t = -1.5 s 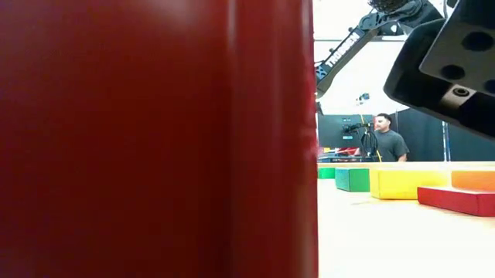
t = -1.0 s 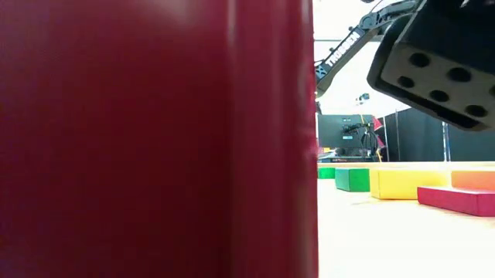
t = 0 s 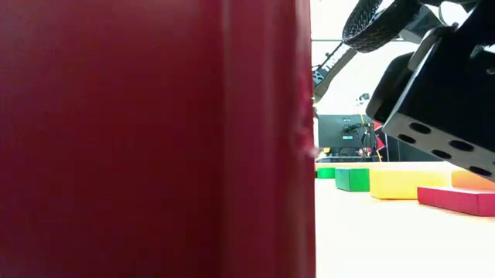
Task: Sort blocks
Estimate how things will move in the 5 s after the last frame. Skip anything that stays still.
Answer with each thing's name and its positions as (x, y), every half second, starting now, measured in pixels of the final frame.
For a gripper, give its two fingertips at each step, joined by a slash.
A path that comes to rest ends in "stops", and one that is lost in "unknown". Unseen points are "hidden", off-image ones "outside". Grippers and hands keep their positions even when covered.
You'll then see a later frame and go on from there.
black robot gripper: outside outside outside outside outside outside outside (292, 87)/(301, 89) (321, 79)/(329, 76) (346, 105)/(352, 105) (366, 125)/(371, 126)

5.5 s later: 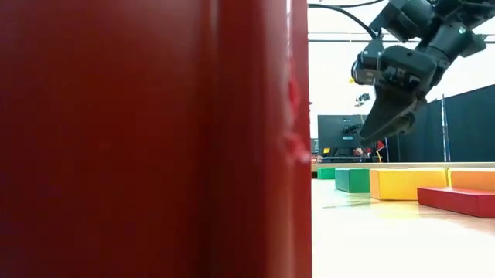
green rectangular block: (357, 180) (357, 180) (357, 180) (356, 179) (360, 178) (357, 134) (326, 29) hidden hidden hidden hidden
black robot gripper: (359, 137)/(363, 147) (350, 134)/(357, 148) (343, 152)/(354, 168) (347, 168)/(360, 172) (355, 180)/(368, 174) (346, 134)/(364, 131) (315, 19)/(333, 33) outside outside outside (296, 72)/(309, 75)

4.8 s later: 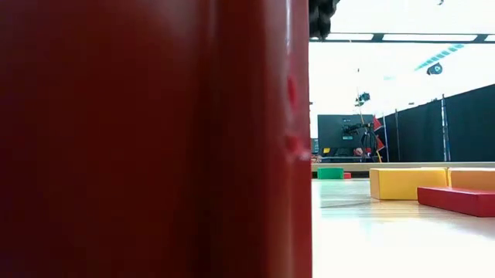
green round block: (330, 174) (330, 174) (330, 174) (330, 174) (330, 174) (331, 172) (332, 166) (334, 159) hidden hidden hidden
black robot gripper: (285, 50)/(298, 54) (314, 105)/(326, 106) (325, 140)/(337, 139) (323, 156)/(333, 154) (327, 164)/(334, 162) (333, 169)/(337, 166) (336, 166)/(337, 162) (340, 162)/(338, 158) outside outside outside

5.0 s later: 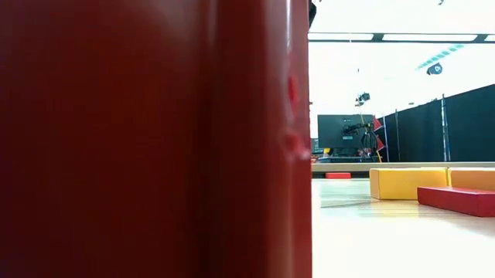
black robot gripper: outside outside outside (285, 59)/(296, 63) (294, 122)/(307, 126) (295, 161)/(308, 162) (295, 172)/(307, 171) (295, 175)/(306, 174) stops

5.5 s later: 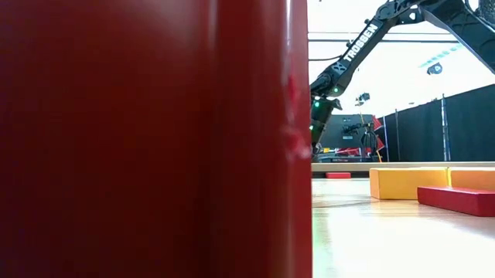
black robot gripper: (295, 175)/(301, 174) (295, 175)/(301, 174) (294, 175)/(300, 174) (295, 176)/(300, 174) (295, 176)/(301, 175) (296, 172)/(302, 171) (302, 138)/(309, 136) (288, 62)/(298, 63) (282, 41)/(294, 44) (278, 37)/(292, 40) (275, 32)/(291, 37)

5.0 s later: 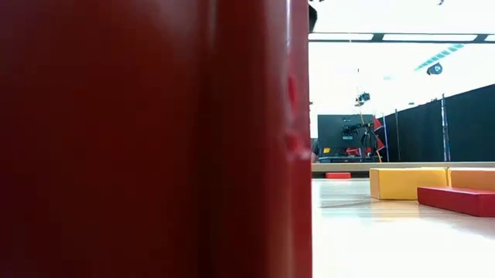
black robot gripper: (275, 32)/(291, 37) (360, 88)/(369, 86) (404, 120)/(413, 116) (420, 138)/(433, 133) (435, 155)/(454, 151) (442, 169)/(462, 165) (447, 180)/(468, 177) (439, 180)/(458, 178) (429, 180)/(447, 178) (425, 181)/(439, 179) (420, 181)/(432, 180)

